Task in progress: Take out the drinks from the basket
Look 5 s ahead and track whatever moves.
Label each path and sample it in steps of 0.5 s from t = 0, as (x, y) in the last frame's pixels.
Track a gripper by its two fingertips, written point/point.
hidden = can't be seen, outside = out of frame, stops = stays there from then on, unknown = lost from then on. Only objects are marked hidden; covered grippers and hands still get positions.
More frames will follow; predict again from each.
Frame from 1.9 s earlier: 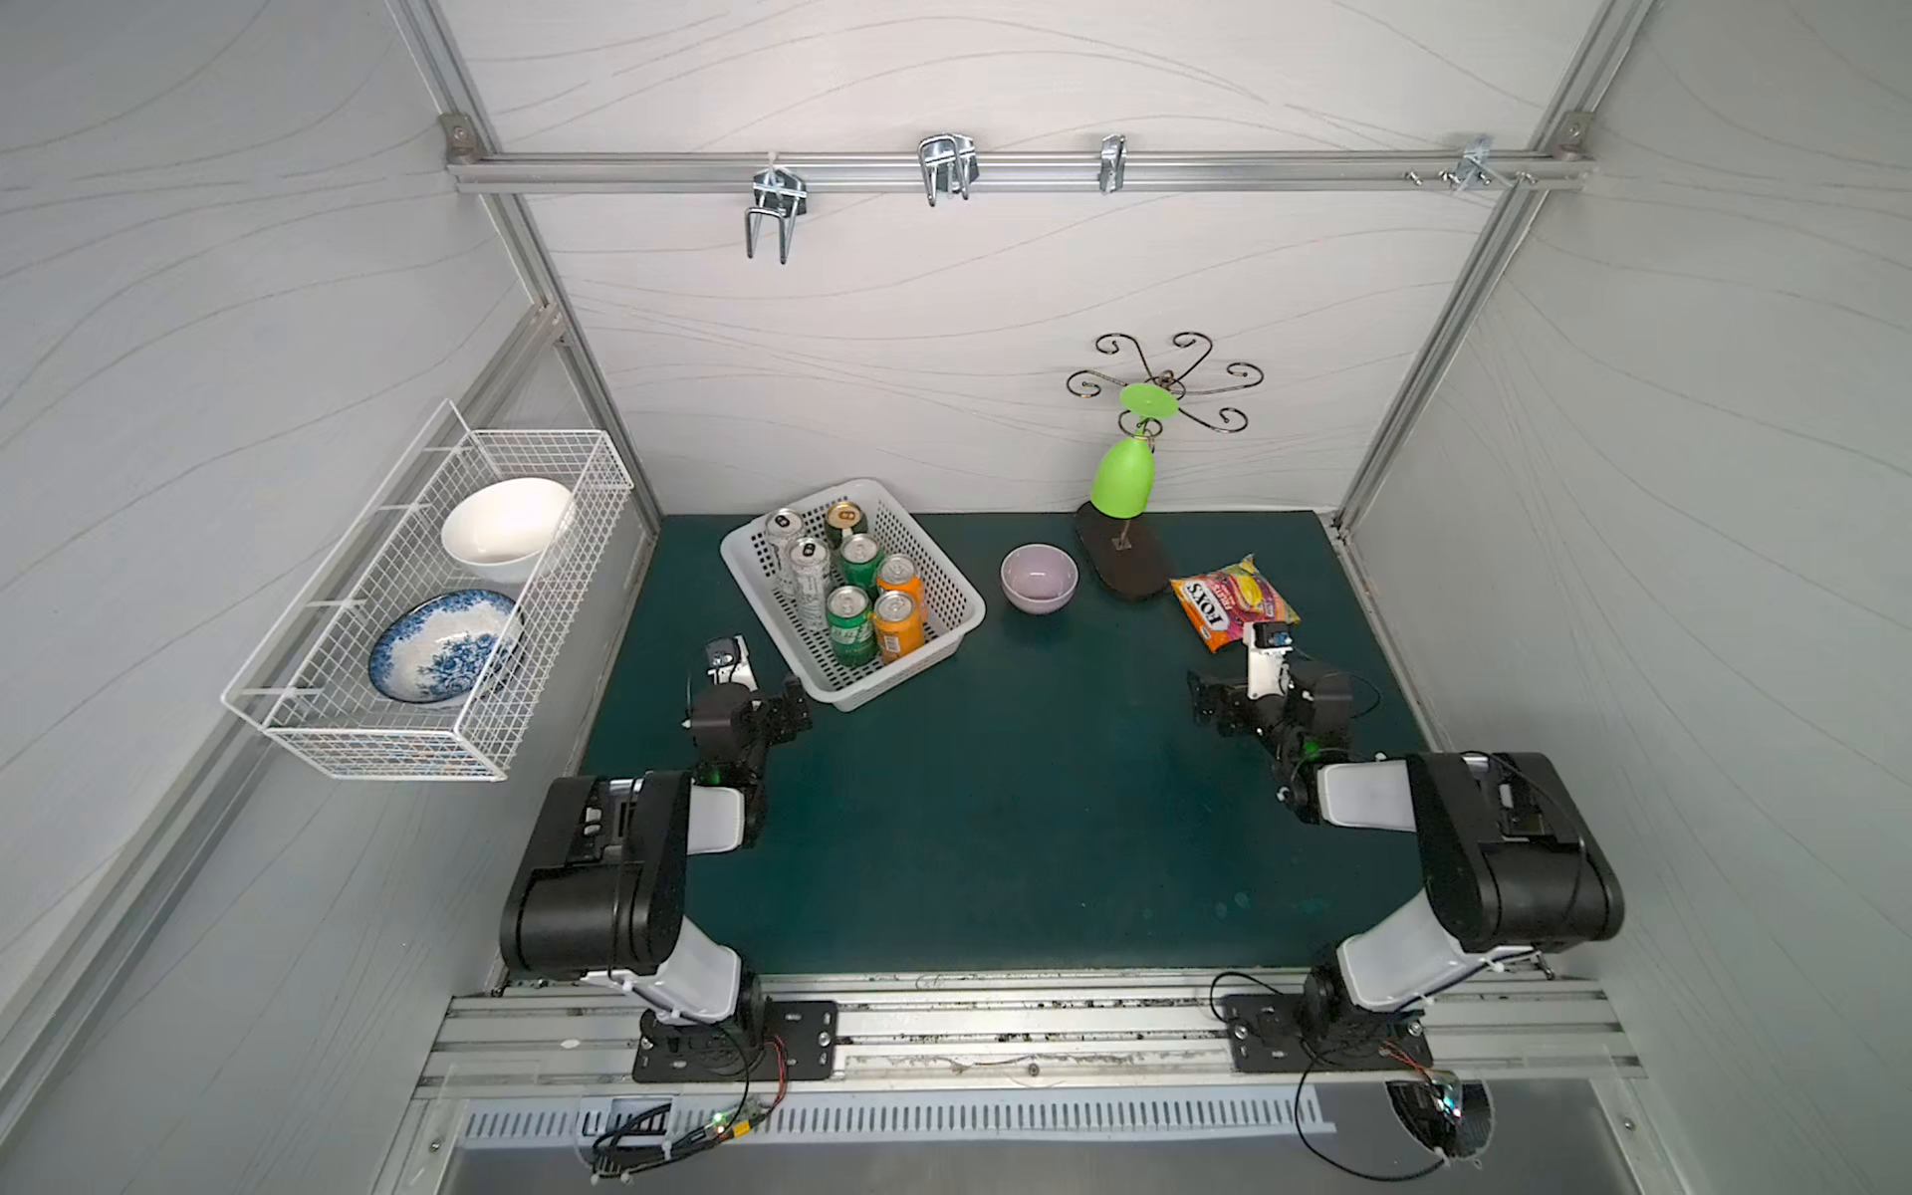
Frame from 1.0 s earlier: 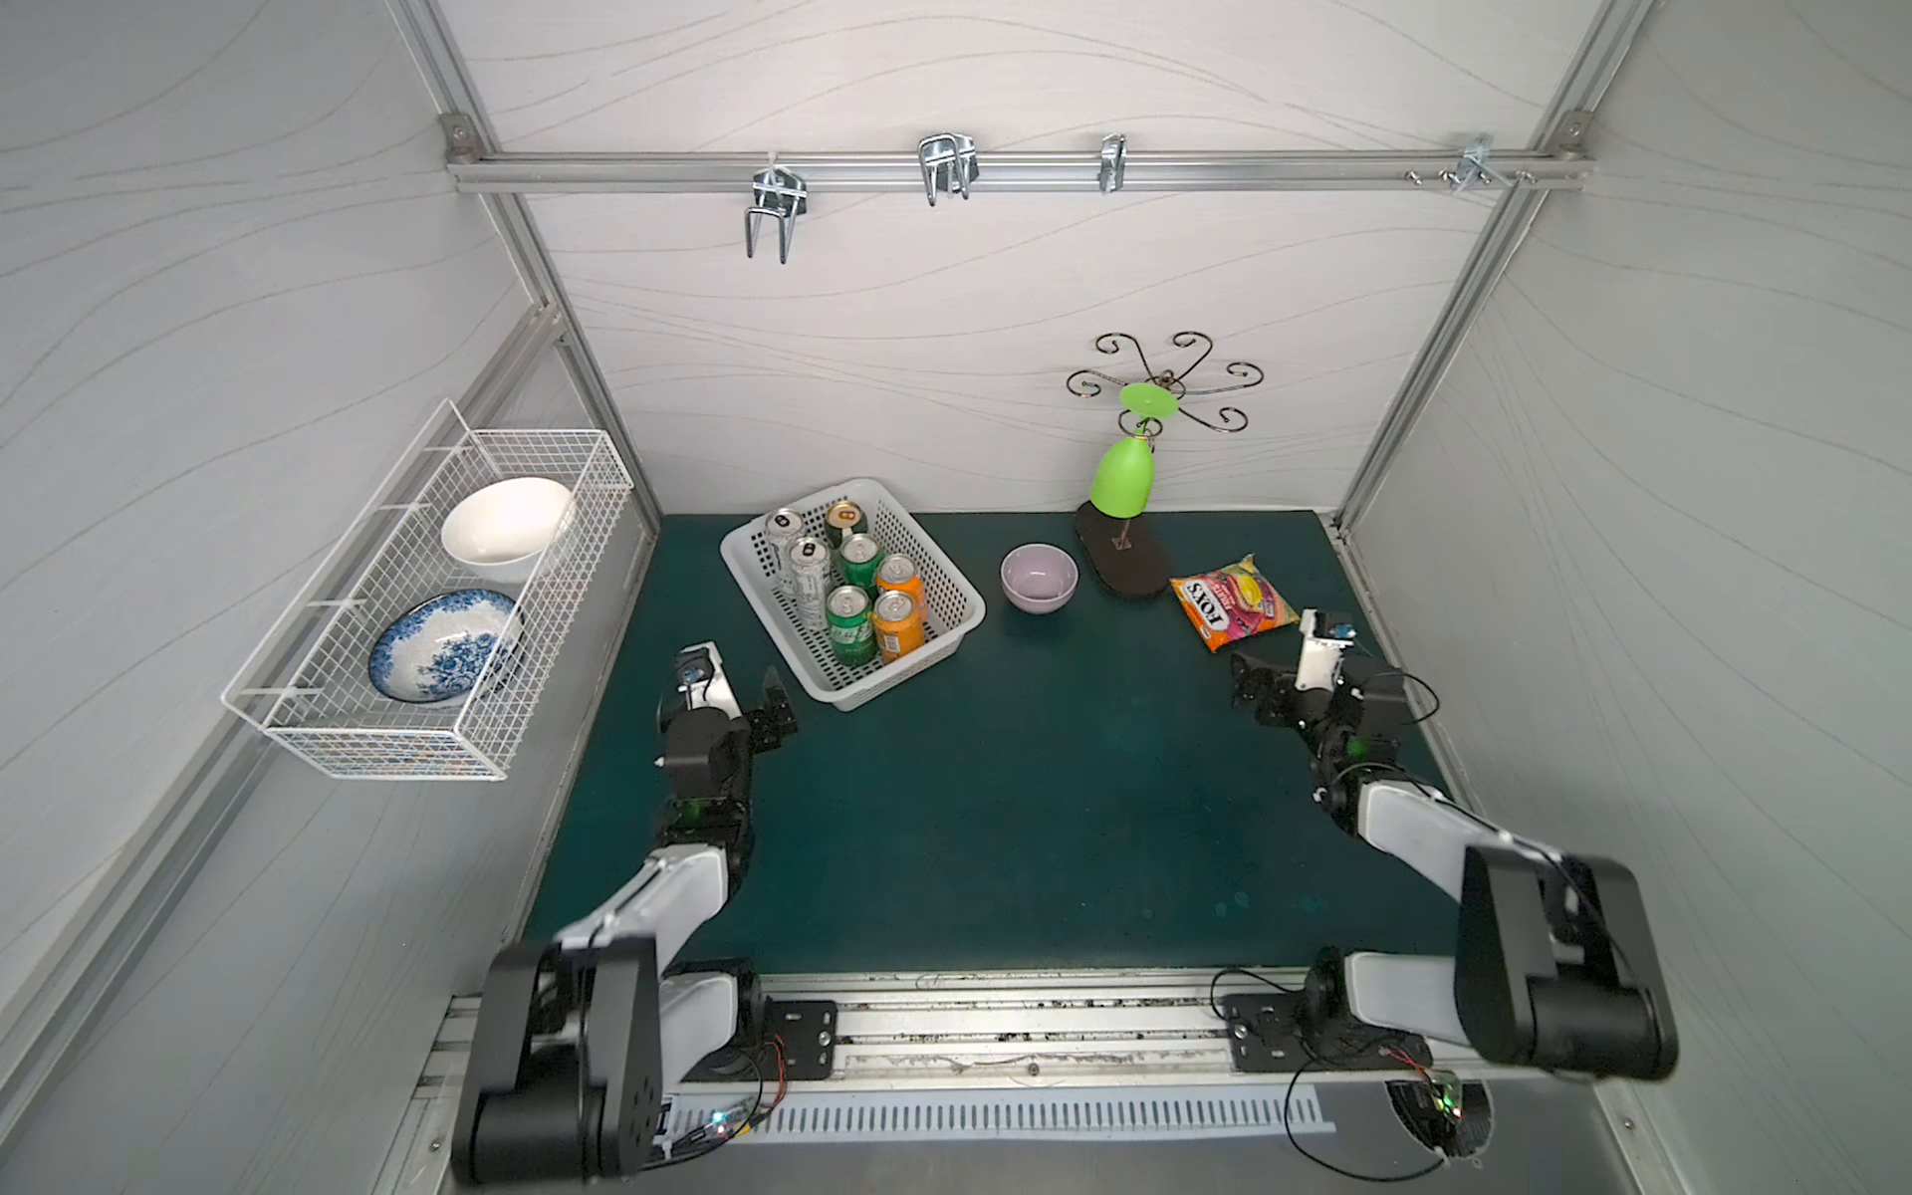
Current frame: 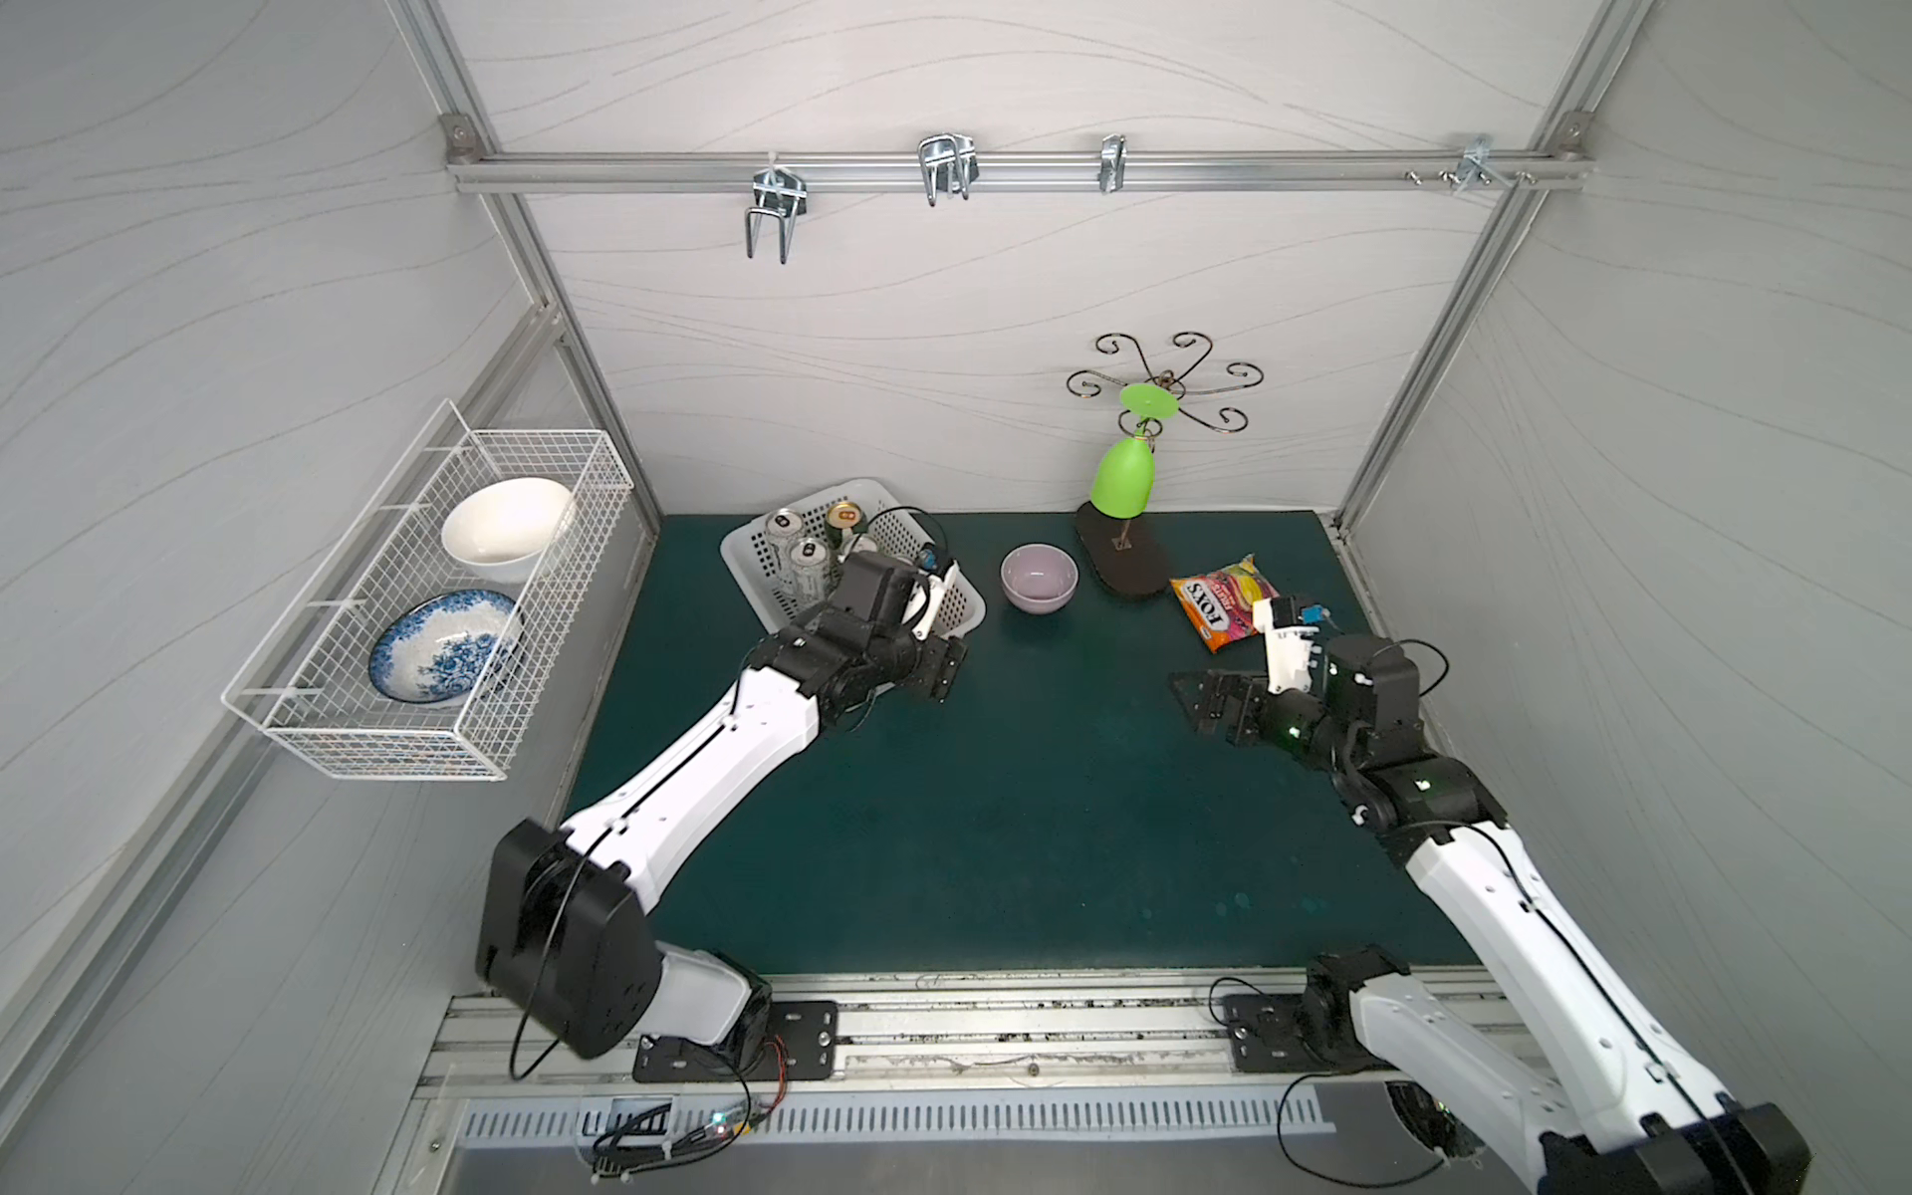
white plastic basket: (851, 595) (851, 595) (851, 595) (851, 595) (851, 599) (884, 636) (932, 684) (977, 714) stops
orange soda can: (896, 624) (896, 624) (896, 624) (896, 624) (896, 634) (930, 681) (980, 738) (1022, 771) stops
orange soda can: (899, 589) (899, 589) (899, 589) (899, 589) (899, 593) (935, 635) (986, 687) (1025, 717) stops
green soda can: (848, 624) (848, 624) (848, 624) (848, 624) (848, 632) (883, 674) (932, 726) (962, 753) stops
green soda can: (860, 568) (860, 568) (860, 568) (860, 568) (860, 572) (898, 609) (947, 654) (986, 684) stops
tall silver can: (810, 580) (810, 580) (810, 580) (810, 580) (810, 584) (845, 620) (896, 663) (926, 690) stops
tall silver can: (786, 550) (786, 550) (786, 550) (786, 550) (786, 554) (820, 586) (869, 624) (905, 648) stops
gold-topped green can: (845, 532) (845, 532) (845, 532) (845, 532) (845, 537) (883, 570) (935, 609) (971, 633) stops
left gripper: (959, 651)/(941, 702) (994, 624)/(966, 670) (998, 618)/(971, 661) (991, 630)/(968, 663) (977, 652)/(963, 670) (1015, 708)/(1001, 723) (1070, 774)/(1055, 789) (1105, 816)/(1090, 831) (1108, 789)/(1070, 828) (1012, 758)/(995, 799) (915, 727)/(920, 770)
right gripper: (1189, 726)/(1171, 681) (1189, 731)/(1171, 686) (1191, 732)/(1176, 687) (1192, 737)/(1175, 692) (1197, 743)/(1179, 698) (1207, 754)/(1187, 708) (1219, 768)/(1204, 720) (1222, 768)/(1204, 720) (1216, 756)/(1195, 705) (1145, 777)/(1122, 727) (1074, 798)/(1050, 749)

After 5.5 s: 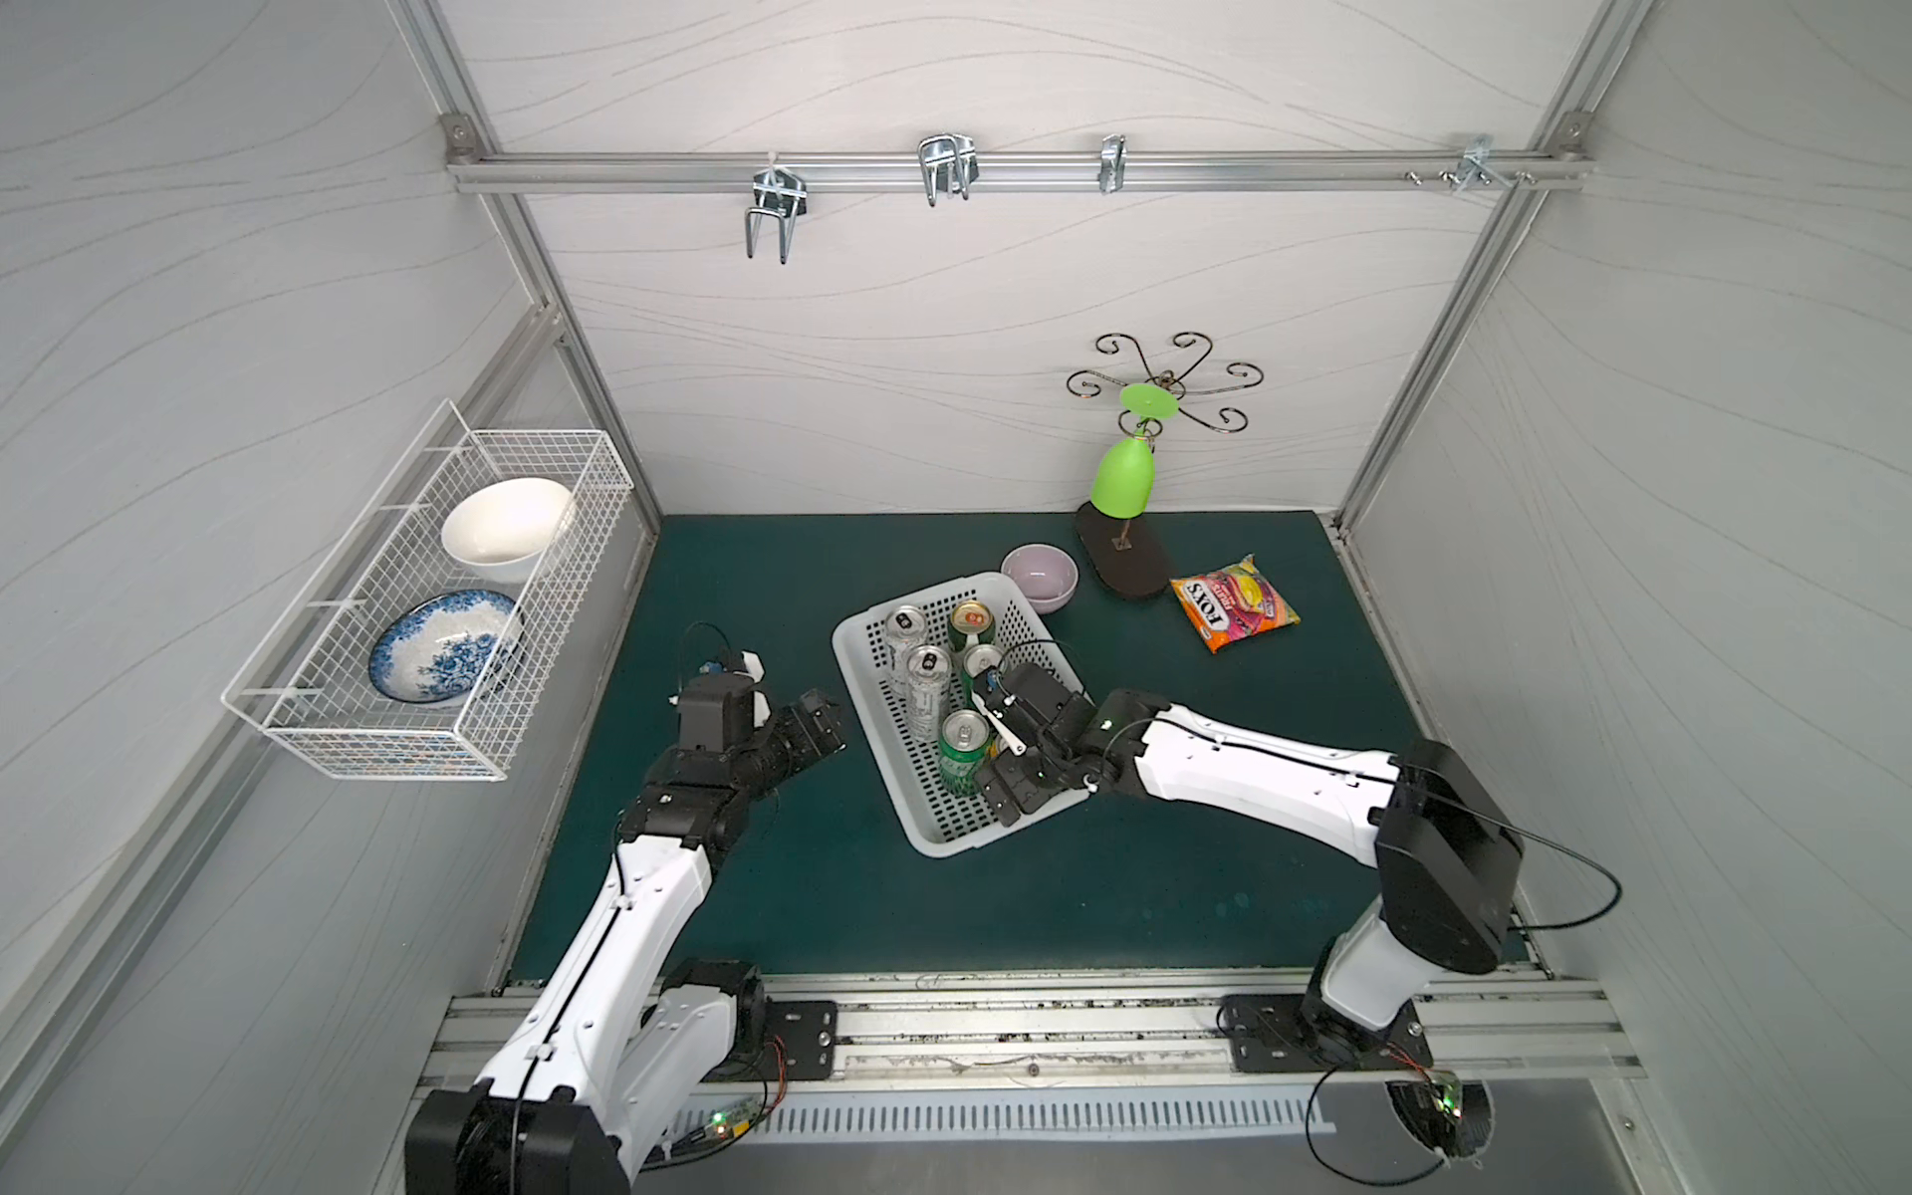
orange soda can: (1022, 771) (1022, 771) (1022, 771) (1022, 771) (1030, 760) (1079, 713) (1123, 663) (1131, 639) (1116, 636) stops
left gripper: (819, 696)/(845, 741) (825, 693)/(854, 735) (825, 693)/(854, 735) (836, 696)/(860, 735) (853, 702)/(872, 727) (864, 709)/(879, 726) stops
right gripper: (1004, 819)/(977, 771) (1004, 810)/(983, 768) (1004, 804)/(989, 765) (1010, 798)/(998, 762) (1027, 778)/(1009, 745) (1079, 728)/(1061, 695) (1125, 676)/(1110, 643) (1131, 651)/(1116, 620) (1113, 650)/(1098, 618) (1108, 646)/(1093, 613) (1104, 643)/(1086, 605)

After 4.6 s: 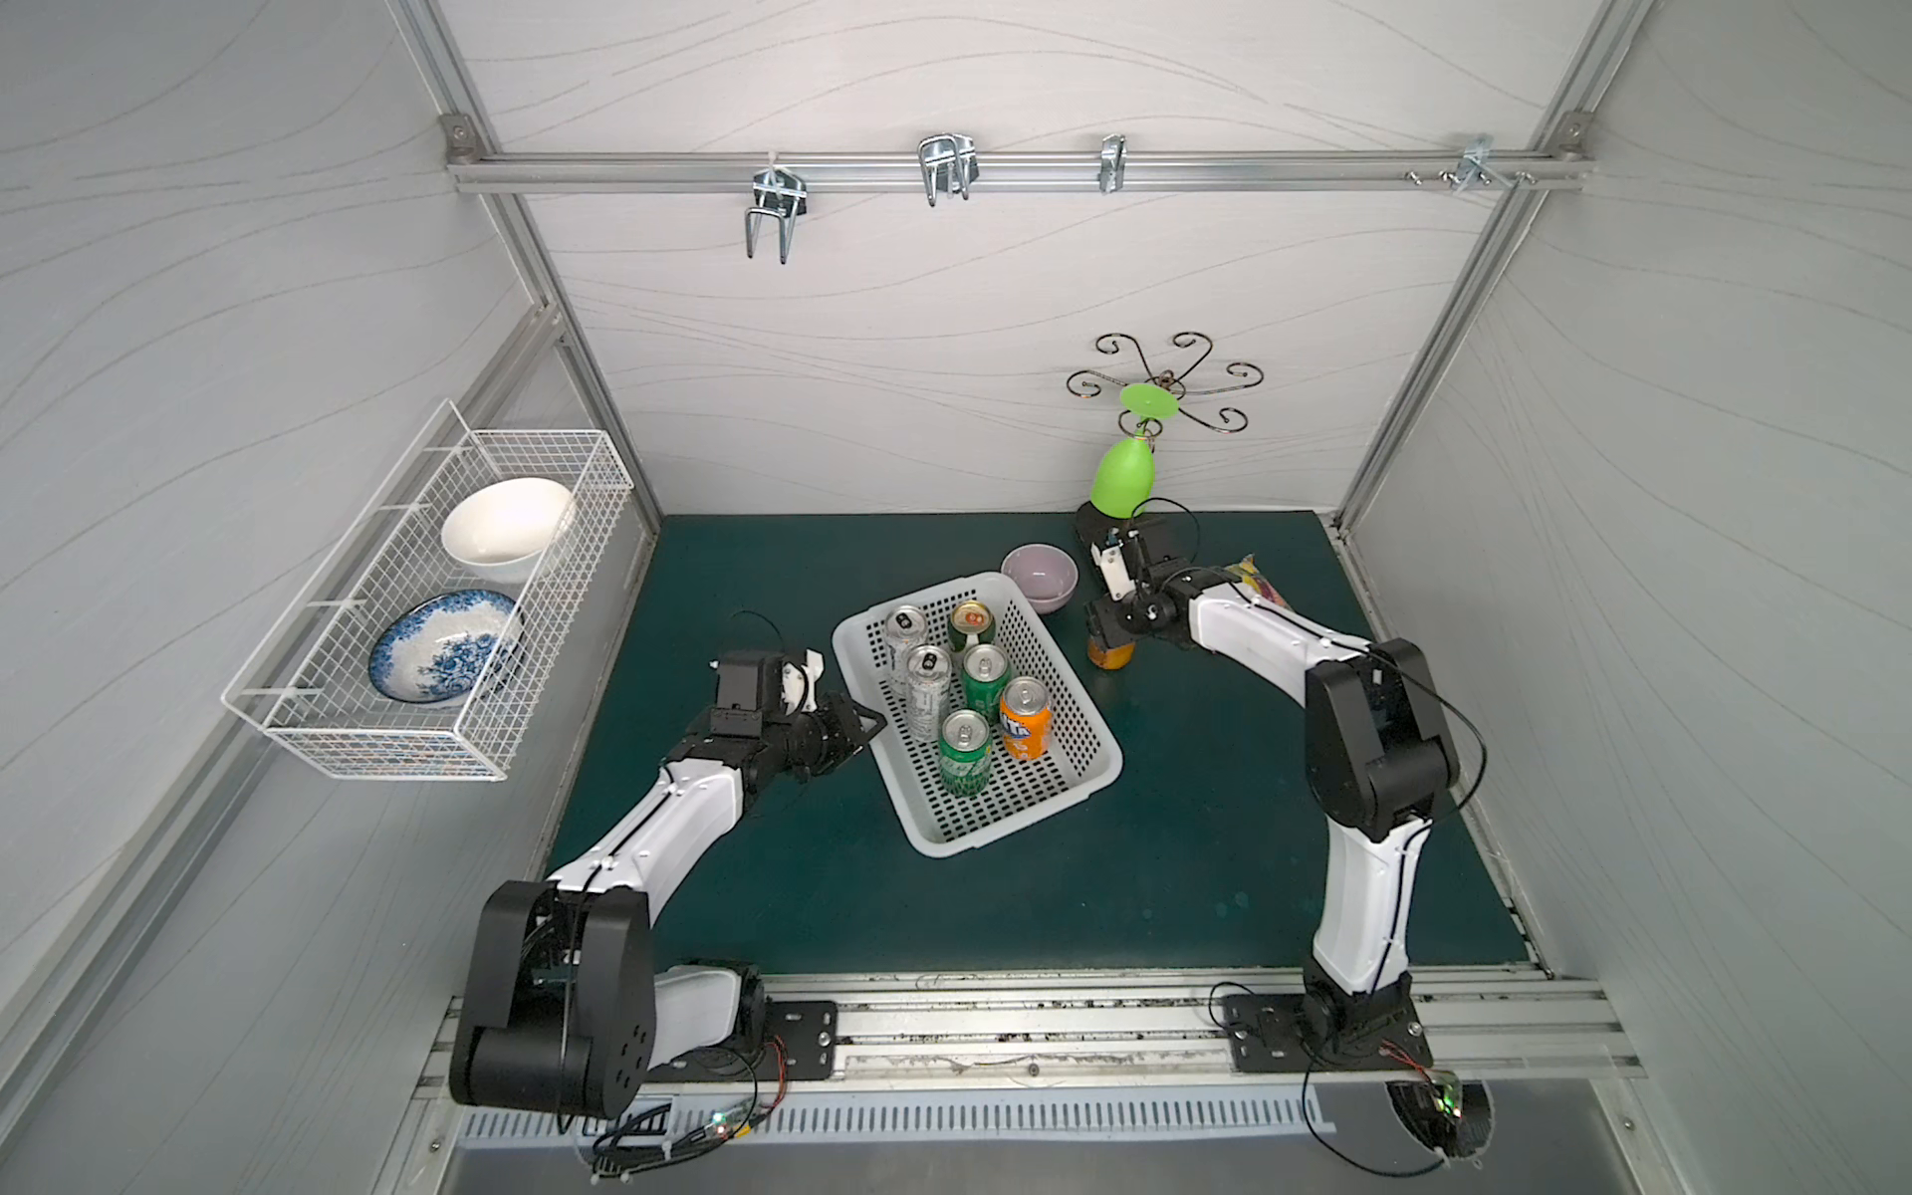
orange soda can: (1025, 717) (1025, 717) (1025, 717) (1025, 717) (1025, 717) (1025, 717) (1025, 717) (1026, 718) (1029, 719) (1059, 688) (1117, 645)
left gripper: (872, 708)/(887, 723) (869, 699)/(887, 717) (854, 692)/(872, 722) (838, 709)/(858, 756) (830, 726)/(854, 774) (828, 726)/(852, 774) (828, 726)/(851, 774) (828, 726)/(851, 774) (828, 726)/(851, 774) (838, 721)/(862, 763) (859, 712)/(882, 741)
right gripper: (1108, 645)/(1093, 612) (1102, 642)/(1084, 603) (1120, 615)/(1102, 571) (1093, 706)/(1064, 661) (1067, 745)/(1037, 701) (1041, 749)/(1011, 711) (1030, 744)/(1001, 714) (1028, 744)/(1002, 714) (1030, 742)/(1006, 712) (1067, 710)/(1041, 676) (1125, 665)/(1104, 630)

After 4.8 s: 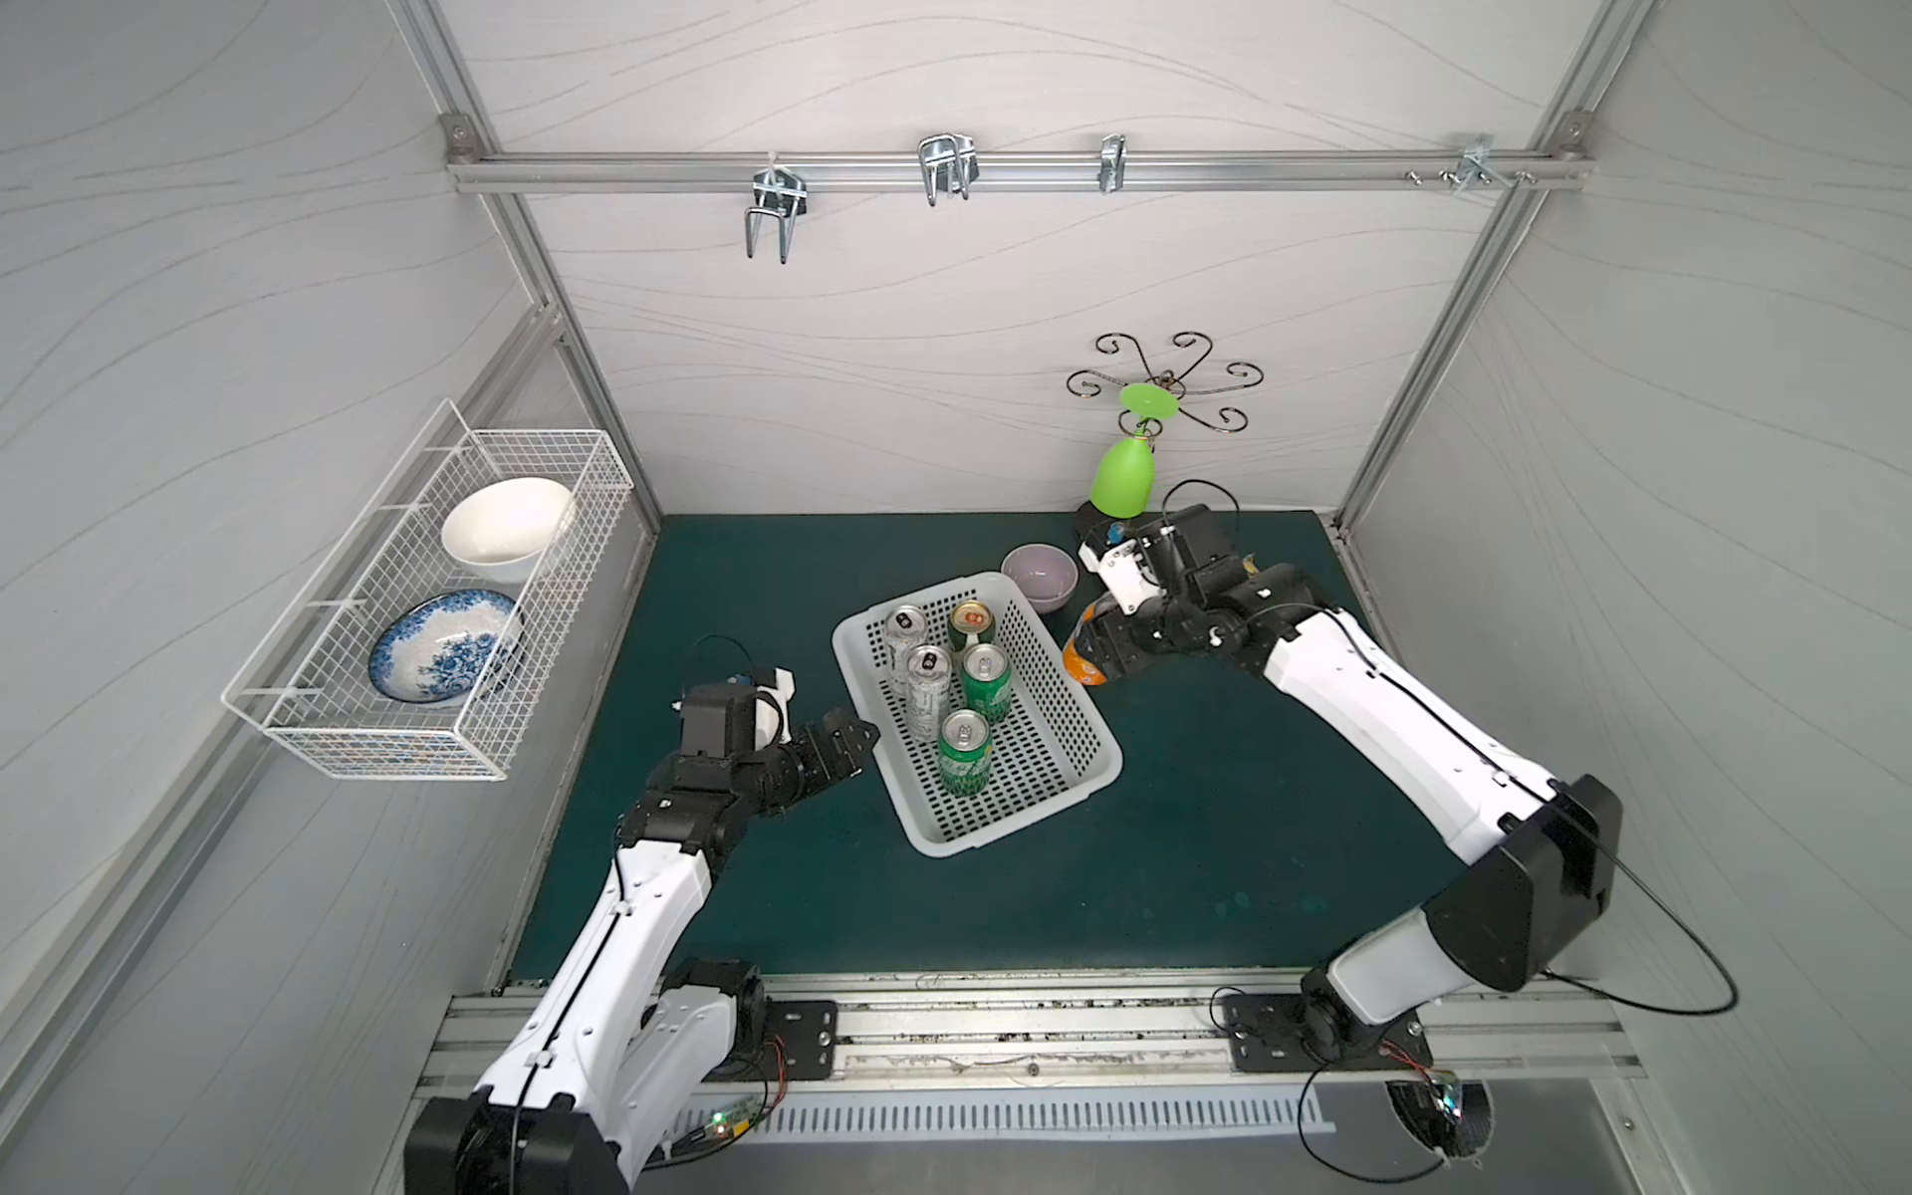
orange soda can: (1093, 648) (1153, 639) (1144, 653) (1135, 667) stops
right gripper: (1102, 672)/(1079, 636) (1159, 654)/(1141, 621) (1148, 669)/(1130, 636) (1136, 684)/(1118, 651) (1129, 693)/(1111, 658) (1134, 683)/(1116, 643) (1129, 688)/(1107, 641) (1059, 745)/(1029, 700) (992, 786)/(959, 744) (975, 788)/(947, 746) (968, 789)/(941, 748)

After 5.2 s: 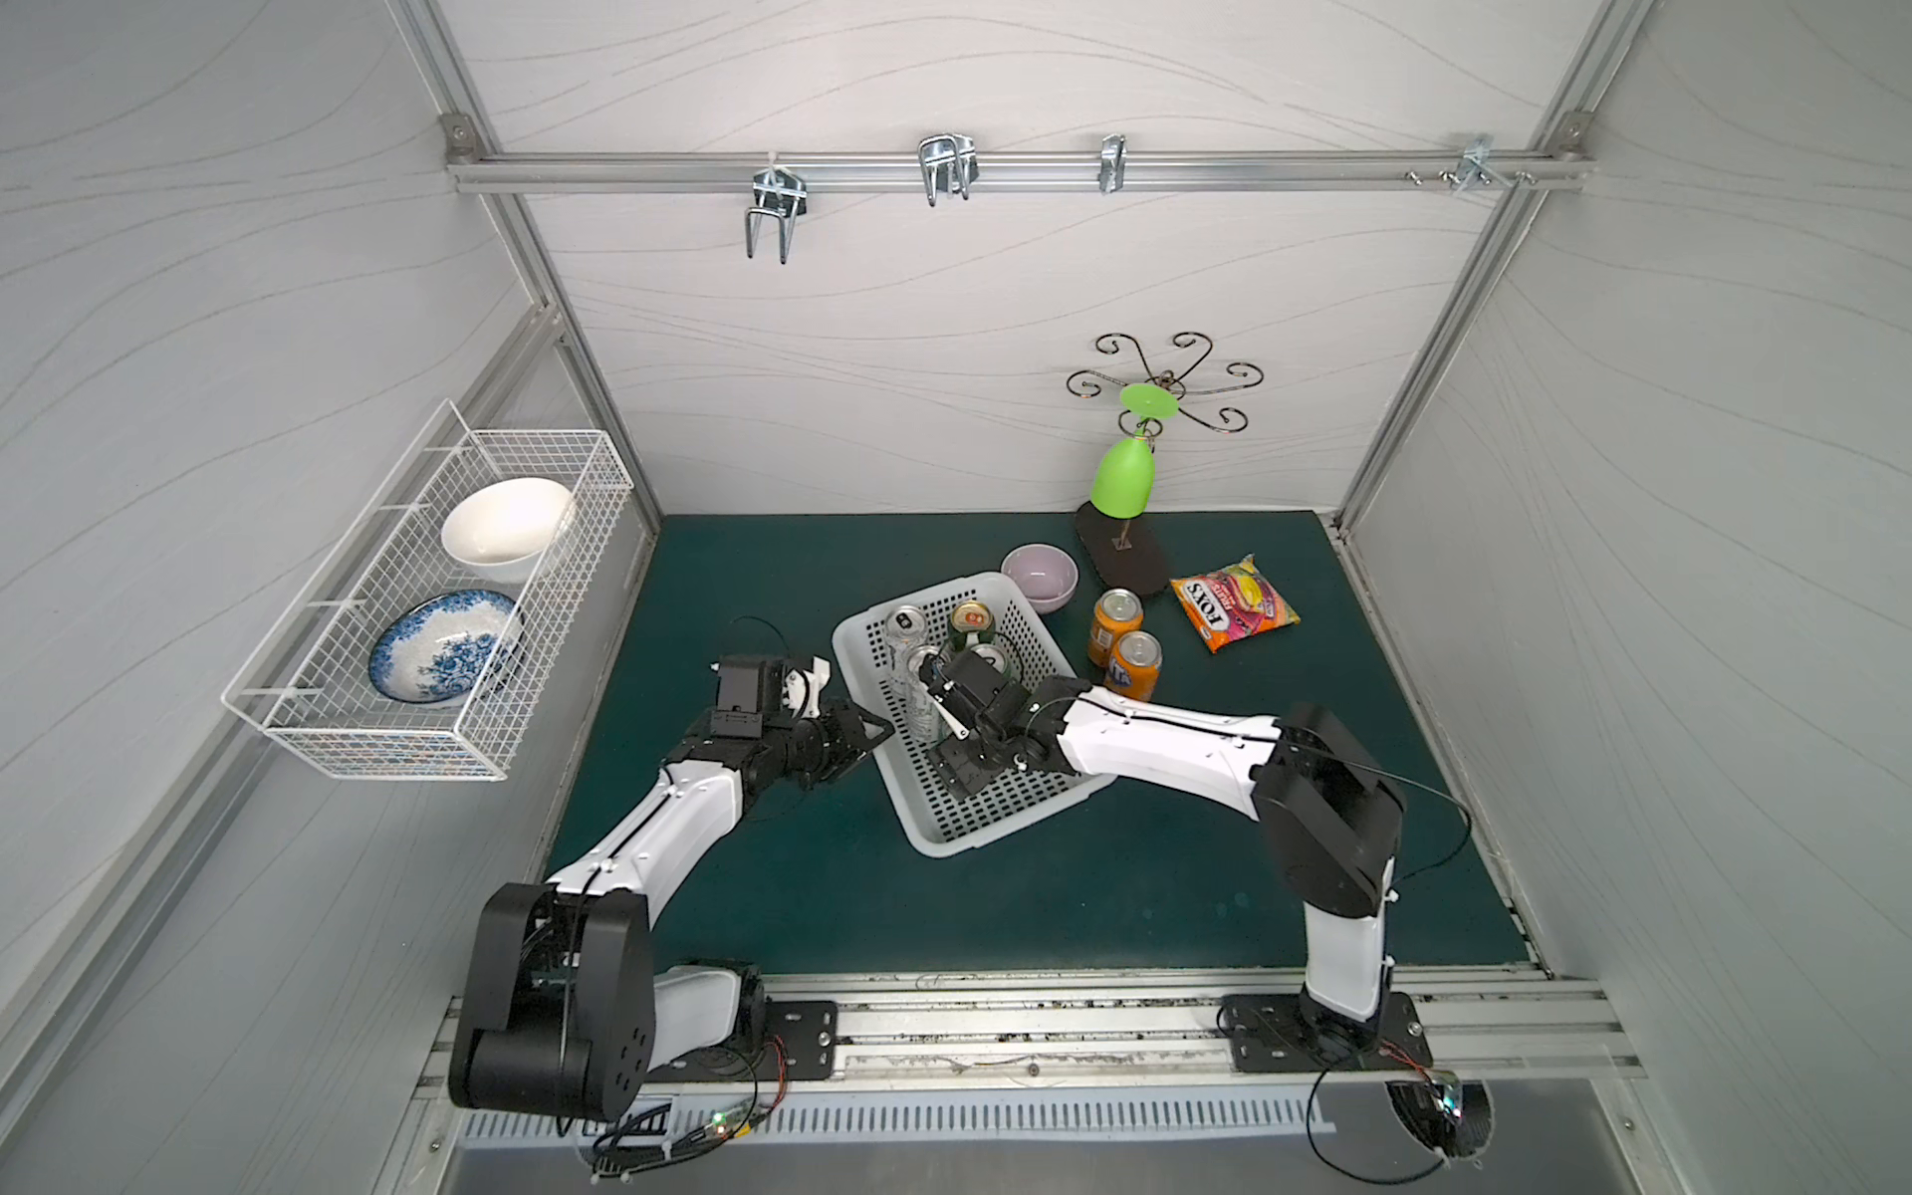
green soda can: (962, 753) (964, 753) (976, 749) (1016, 732) (1105, 718) (1169, 715) (1159, 731) stops
left gripper: (878, 714)/(893, 729) (878, 712)/(894, 727) (877, 701)/(895, 717) (869, 684)/(890, 705) (866, 684)/(887, 707) (863, 684)/(884, 708) (863, 685)/(884, 709) (863, 688)/(884, 712) (863, 690)/(884, 714) (863, 690)/(884, 714) (853, 675)/(876, 704)
right gripper: (968, 789)/(941, 750) (970, 788)/(943, 749) (982, 782)/(955, 743) (1019, 763)/(992, 723) (1110, 752)/(1083, 711) (1172, 751)/(1147, 709) (1154, 763)/(1134, 719) (1140, 759)/(1122, 716) (1138, 765)/(1119, 718) (1138, 765)/(1118, 715) (1143, 741)/(1128, 691)

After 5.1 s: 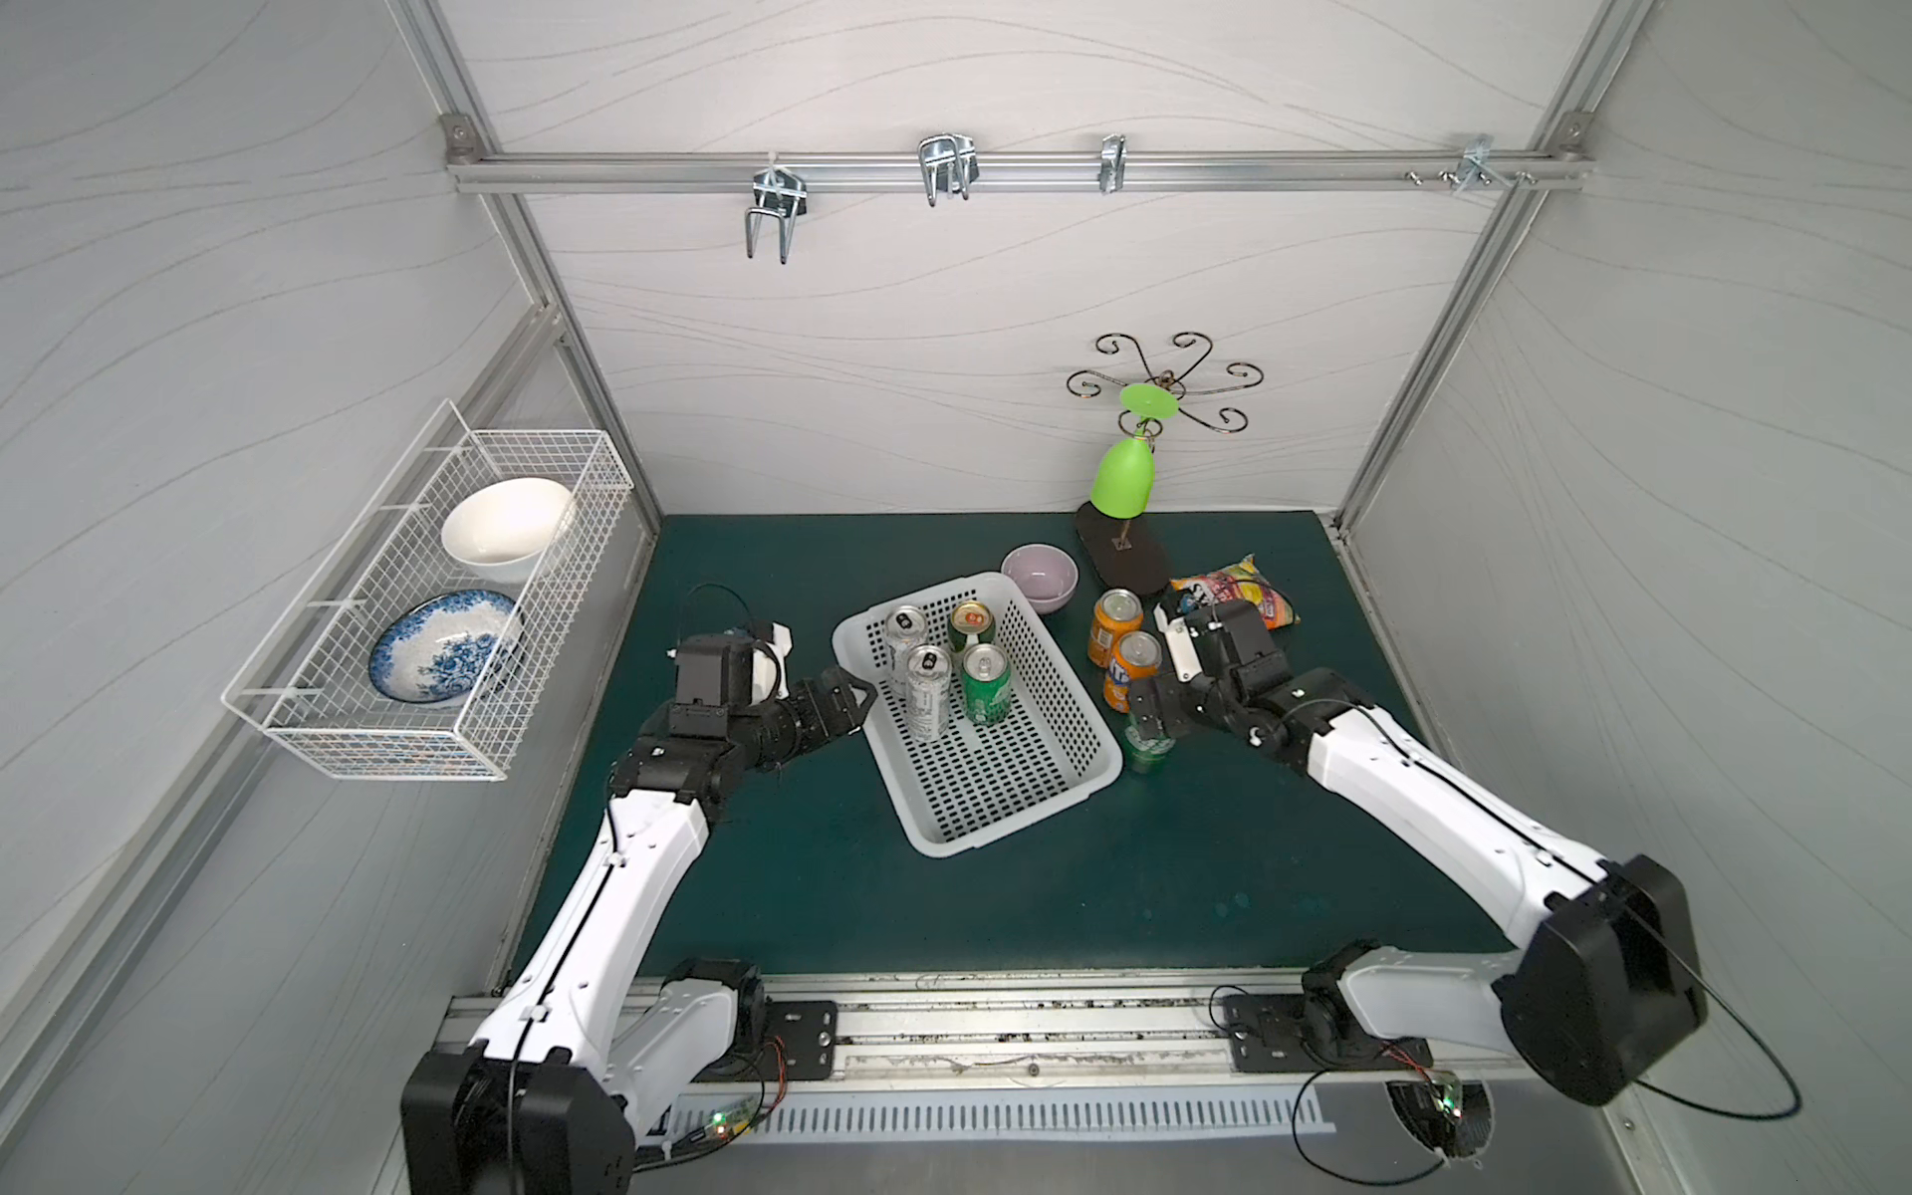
tall silver can: (926, 690) (926, 690) (926, 690) (926, 690) (926, 690) (925, 691) (923, 693) (890, 670) (808, 608) (802, 559) (813, 565)
left gripper: (851, 672)/(875, 702) (899, 663)/(902, 705) (955, 655)/(947, 702) (951, 671)/(940, 710) (946, 670)/(938, 704) (944, 673)/(938, 704) (944, 675)/(938, 708) (910, 651)/(905, 696) (826, 580)/(823, 624) (820, 523)/(817, 561) (831, 526)/(828, 556)
right gripper: (1144, 738)/(1129, 687) (1180, 735)/(1165, 681) (1191, 741)/(1179, 684) stops

